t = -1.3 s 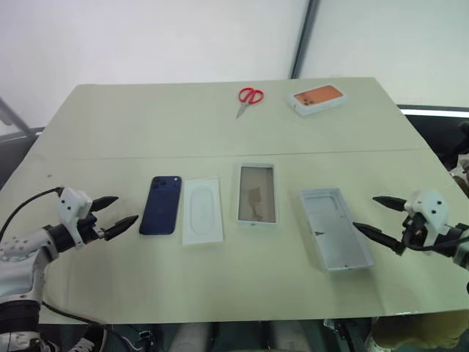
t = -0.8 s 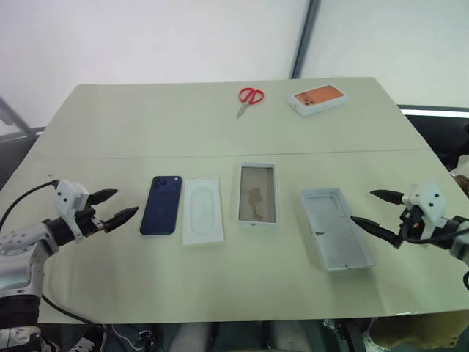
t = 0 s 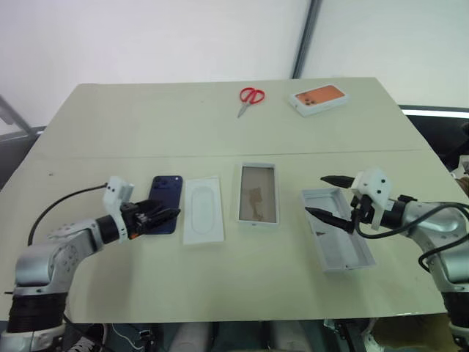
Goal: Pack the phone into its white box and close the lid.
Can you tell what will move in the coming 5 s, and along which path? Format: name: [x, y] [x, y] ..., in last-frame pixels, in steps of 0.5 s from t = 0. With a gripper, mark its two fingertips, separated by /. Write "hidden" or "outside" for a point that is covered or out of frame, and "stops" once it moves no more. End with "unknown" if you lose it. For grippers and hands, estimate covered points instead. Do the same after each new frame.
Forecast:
white insert tray: [203, 210] [204, 210] [205, 210] [207, 210] [209, 213] [207, 198] [207, 188] [215, 180] [224, 179] [237, 191] [246, 196]
white box base: [258, 194] [258, 194] [258, 194] [258, 194] [258, 194] [258, 194] [260, 194] [251, 197] [247, 198] stops
left gripper: [164, 203]/[181, 210] [180, 203]/[192, 208] [195, 203]/[202, 205] [205, 205]/[208, 204] [198, 212]/[200, 209] [196, 197]/[198, 195] [196, 187]/[199, 186] [203, 180]/[205, 178] [212, 179]/[213, 177] [226, 189]/[227, 187] [236, 191]/[238, 189]
right gripper: [320, 178]/[305, 208] [318, 178]/[302, 206] [316, 178]/[300, 205] [313, 177]/[297, 205] [308, 180]/[292, 207] [278, 196]/[267, 225] [255, 218]/[253, 228] [243, 221]/[241, 231] [248, 208]/[243, 226] [276, 183]/[265, 209] [289, 179]/[275, 202]

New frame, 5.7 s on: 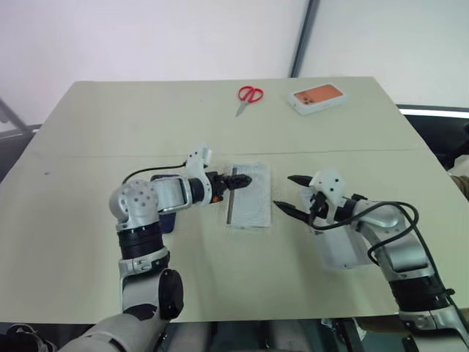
dark blue phone: [161, 205] [161, 205] [161, 205] [158, 204] [157, 204] [157, 204] [157, 204] [162, 207] [169, 207] [169, 205] [171, 203]
white insert tray: [251, 195] [248, 196] [254, 196] [241, 195] [241, 194] [238, 194] [237, 194] [237, 195] [241, 197] stops
white box base: [248, 197] [248, 197] [250, 197] [241, 197] [241, 195] [238, 195] [237, 195] [237, 197] [241, 198] stops
left gripper: [249, 181]/[252, 179] [234, 156]/[238, 154] [184, 172]/[202, 194] [193, 174]/[211, 196] [194, 176]/[213, 198] [158, 181]/[177, 197] [148, 199]/[156, 201] [156, 210]/[162, 208] [164, 210]/[171, 205] [168, 209]/[176, 203] [172, 211]/[178, 206]
right gripper: [287, 177]/[273, 201] [276, 169]/[262, 190] [249, 191]/[244, 192] [236, 197]/[233, 199] [236, 192]/[232, 194] [215, 177]/[212, 179] [190, 192]/[188, 195] [182, 205]/[180, 209] [186, 206]/[184, 210] stops

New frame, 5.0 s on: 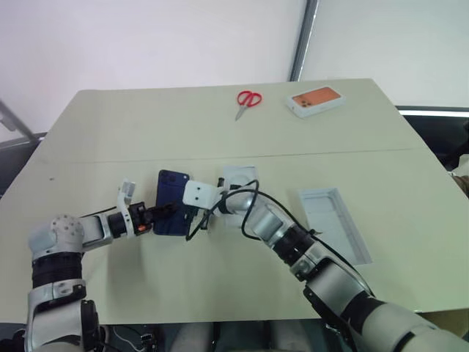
dark blue phone: [171, 203] [173, 197] [181, 191] [185, 192] [188, 193] [189, 192] [195, 180] [196, 178] [203, 182] [217, 193] [222, 194]
white insert tray: [241, 197] [241, 197] [241, 197] [241, 197] [241, 197] [241, 197] [234, 198] [225, 199] stops
white box base: [241, 198] [241, 198] [241, 198] [241, 198] [241, 198] [241, 198] [234, 200] [225, 200] stops
left gripper: [172, 211]/[178, 206] [176, 203]/[180, 199] [184, 199]/[188, 195] [187, 200]/[191, 197] [191, 200]/[195, 197] [192, 200]/[196, 197] [197, 188]/[201, 184] [199, 185]/[203, 181] [206, 189]/[210, 185] [218, 201]/[223, 197] [220, 200]/[226, 195]
right gripper: [188, 205]/[185, 209] [201, 171]/[191, 196] [232, 207]/[232, 241] [237, 214]/[237, 235] [239, 214]/[237, 234] [235, 216]/[234, 230] [229, 216]/[227, 233] [221, 210]/[217, 236] [234, 194]/[226, 224] [270, 178]/[259, 203] [266, 179]/[255, 204]

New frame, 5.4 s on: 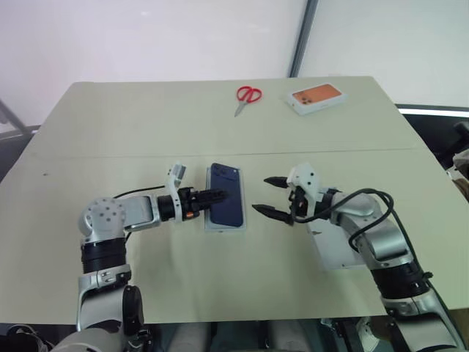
dark blue phone: [226, 195] [225, 196] [225, 198] [224, 199] [232, 200] [240, 202] [265, 210] [275, 214] stops
white box base: [225, 200] [225, 200] [225, 200] [225, 200] [232, 202] [240, 204] [265, 211] [276, 215] stops
white box lid with blue phone picture: [333, 227] [333, 227] [333, 227] [333, 227] [337, 229] [341, 231] [352, 232] [358, 232] stops
left gripper: [221, 199]/[228, 194] [211, 197]/[216, 194] [200, 196]/[204, 194] [193, 195]/[195, 194] [206, 198]/[207, 198] [219, 200]/[220, 202] [243, 211]/[244, 213] [253, 215]/[254, 216] [233, 208]/[238, 212] [222, 200]/[228, 223] [221, 202]/[222, 234]
right gripper: [263, 180]/[251, 205] [259, 185]/[250, 204] [255, 189]/[249, 202] [251, 194]/[250, 197] [256, 201]/[255, 204] [261, 208]/[260, 210] [286, 213]/[285, 215] [297, 217]/[296, 219] [310, 208]/[304, 217] [334, 216]/[314, 233] [351, 229]/[325, 247]

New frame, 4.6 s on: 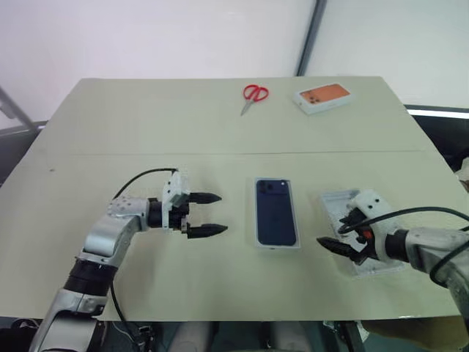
white box lid with blue phone picture: [361, 231] [361, 231] [360, 230] [350, 210] [282, 170] [245, 185] [243, 197] [254, 204] [262, 216] stops
left gripper: [222, 199]/[228, 227] [221, 202]/[221, 236] [222, 200]/[221, 235] [221, 196]/[224, 229] [211, 176]/[223, 196] [207, 173]/[222, 189] [219, 184]/[229, 195] [240, 203]/[242, 205] [255, 197]/[257, 198] [244, 199]/[245, 201] [229, 216]/[231, 218]
right gripper: [340, 220]/[317, 239] [354, 231]/[328, 249] [335, 236]/[330, 238] [331, 224]/[327, 227] [274, 177]/[269, 175] [241, 186]/[237, 183] [239, 192]/[233, 188] [248, 191]/[241, 186] [321, 179]/[298, 184] [292, 184]/[290, 186] [284, 204]/[283, 205]

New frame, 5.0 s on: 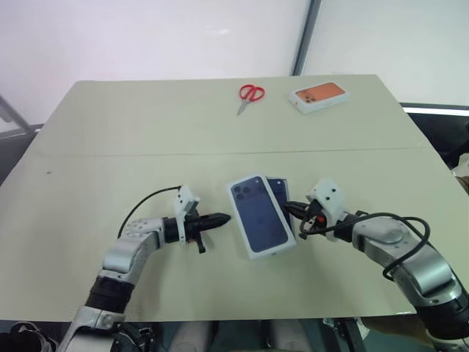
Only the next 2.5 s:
white box lid with blue phone picture: [262, 216] [274, 210] [276, 209] [276, 210] stops
left gripper: [229, 216]/[231, 218] [247, 203]/[248, 205] [250, 197]/[252, 198] [246, 169]/[248, 170] [262, 189]/[263, 190] [262, 202]/[263, 203]
right gripper: [284, 204]/[283, 205] [295, 202]/[295, 205] [299, 205]/[298, 207] [311, 173]/[309, 175] [293, 199]/[291, 201] [288, 216]/[287, 218]

